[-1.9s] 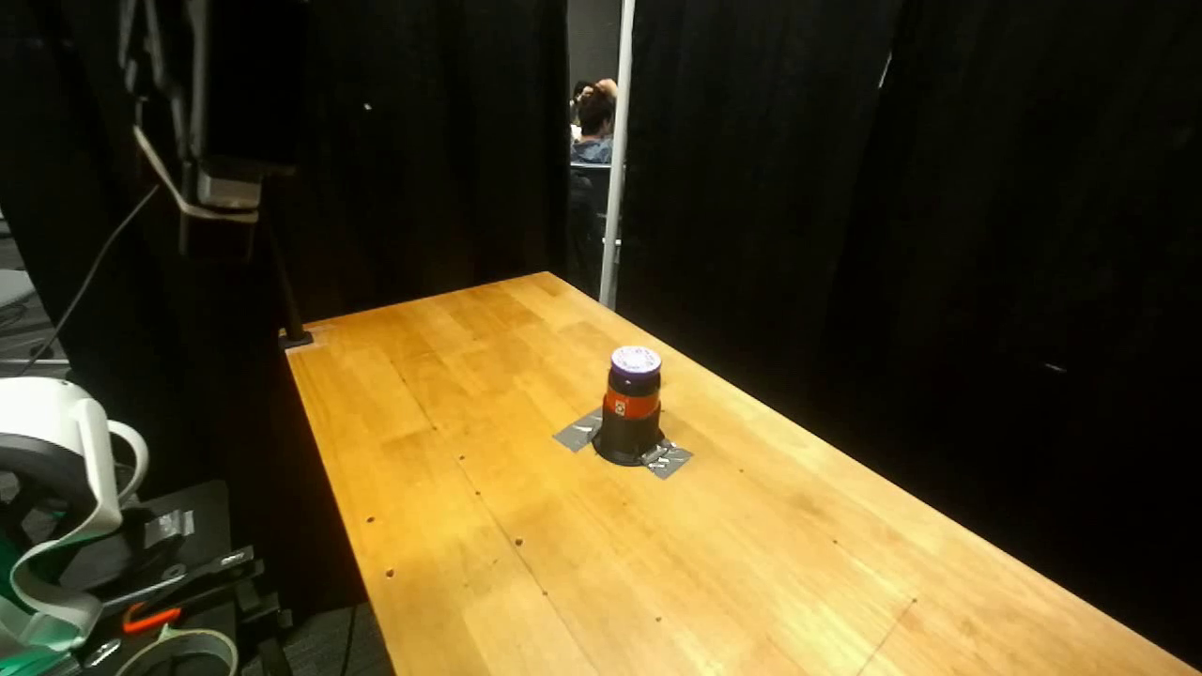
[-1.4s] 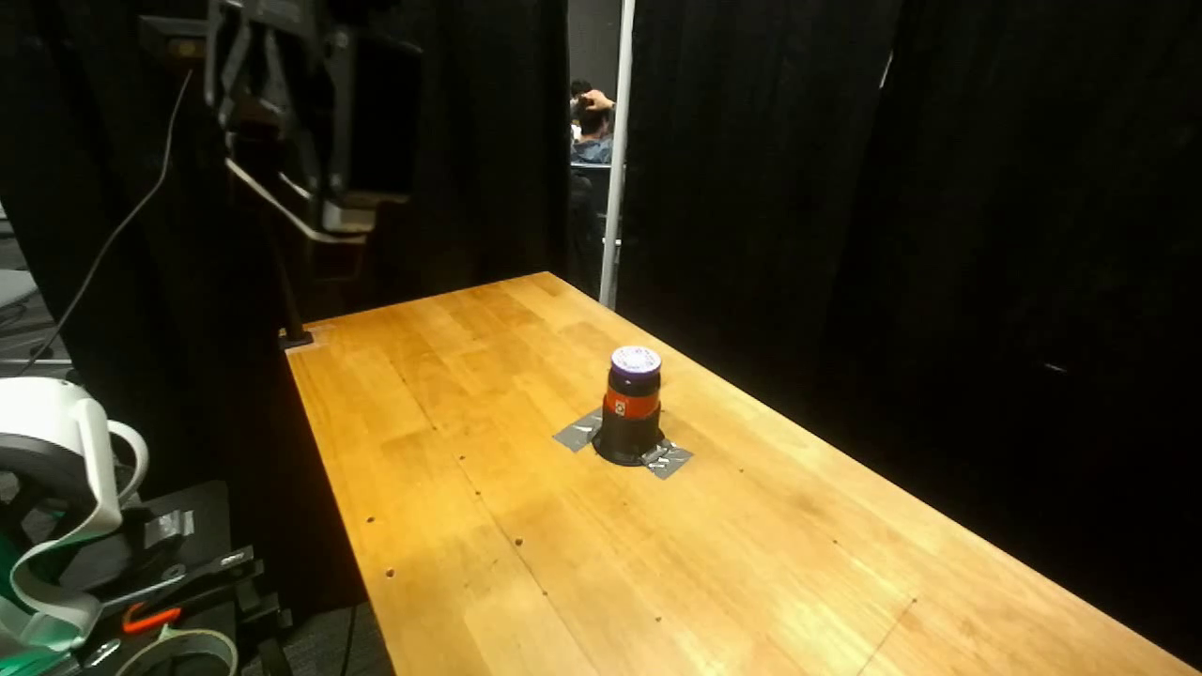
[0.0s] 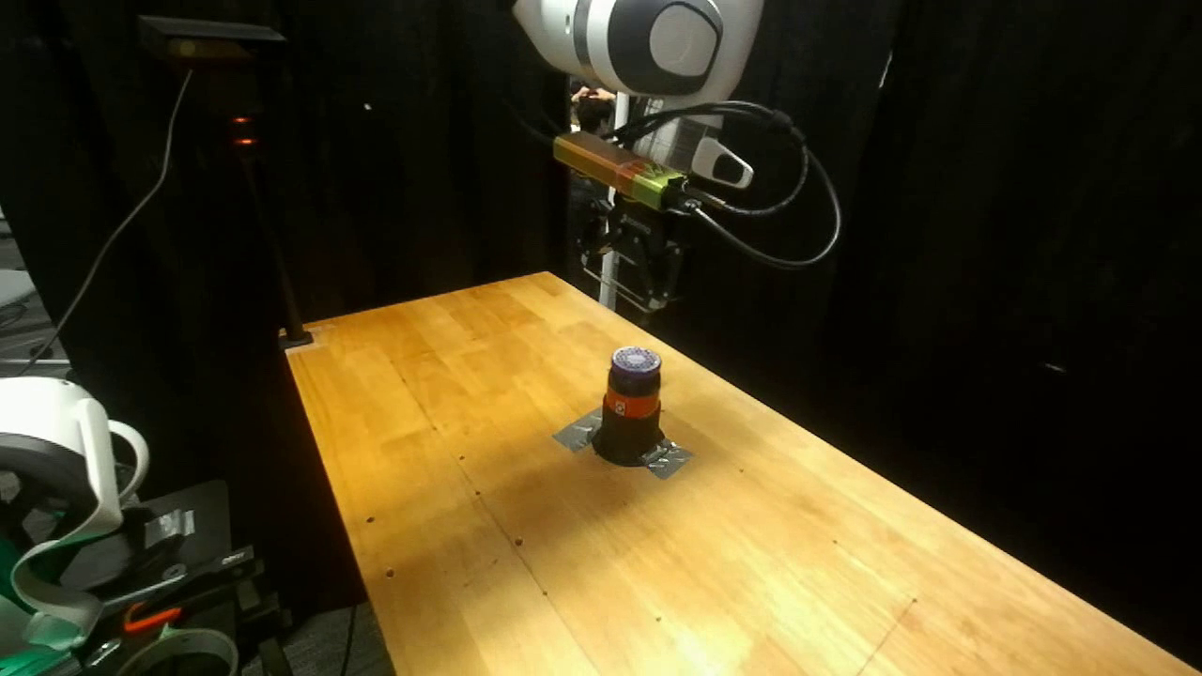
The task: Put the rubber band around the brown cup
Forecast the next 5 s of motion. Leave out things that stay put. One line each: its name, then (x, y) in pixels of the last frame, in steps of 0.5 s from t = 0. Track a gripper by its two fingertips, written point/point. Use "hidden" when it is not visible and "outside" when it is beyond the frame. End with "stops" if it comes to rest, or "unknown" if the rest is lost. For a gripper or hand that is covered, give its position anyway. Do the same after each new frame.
rubber band: (618, 291) (651, 312) (661, 343) (658, 355) (648, 364) (645, 365) (642, 363) (635, 364) (626, 367) (621, 372) (615, 378)
gripper: (642, 324)/(591, 289) (678, 345)/(628, 314) (687, 368)/(637, 337) (683, 380)/(634, 348) (670, 391)/(623, 358) (666, 392)/(619, 360) (667, 385)/(619, 354) (659, 391)/(611, 359) (646, 396)/(598, 363) (640, 398)/(590, 367) (632, 404)/(577, 377)

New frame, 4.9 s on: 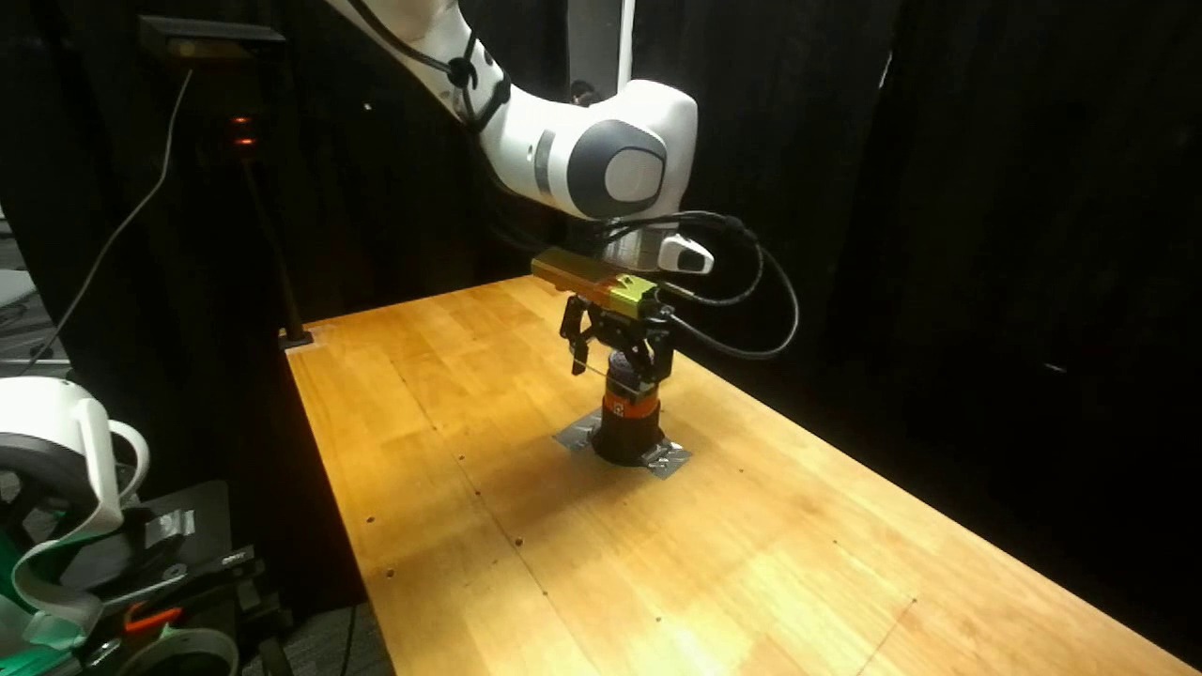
gripper: (634, 403)/(580, 374) (626, 403)/(570, 380) (626, 393)/(570, 376) (624, 391)/(581, 380) (602, 391)/(591, 388) (602, 395)/(594, 393) (598, 382)/(590, 380) (590, 369)/(582, 367) (589, 373)/(581, 371) (596, 362)/(588, 360) (588, 388)/(581, 386)

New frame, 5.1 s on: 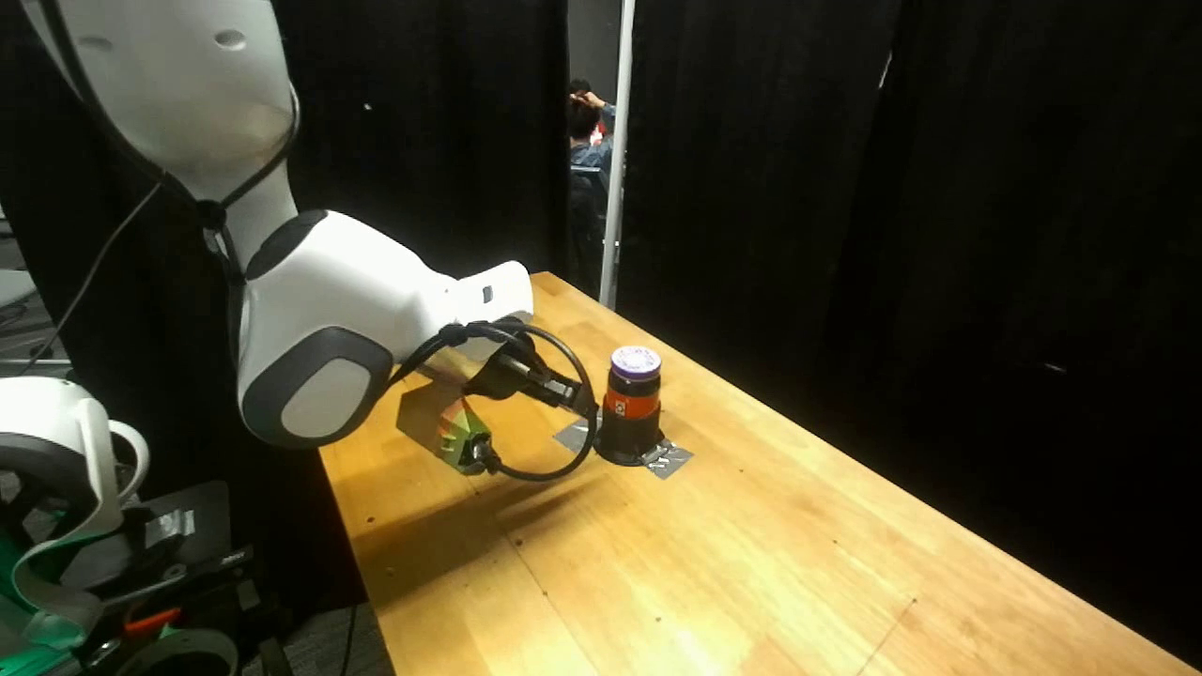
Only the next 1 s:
gripper: (589, 407)/(576, 402) (568, 484)/(521, 455) (557, 553)/(492, 508)

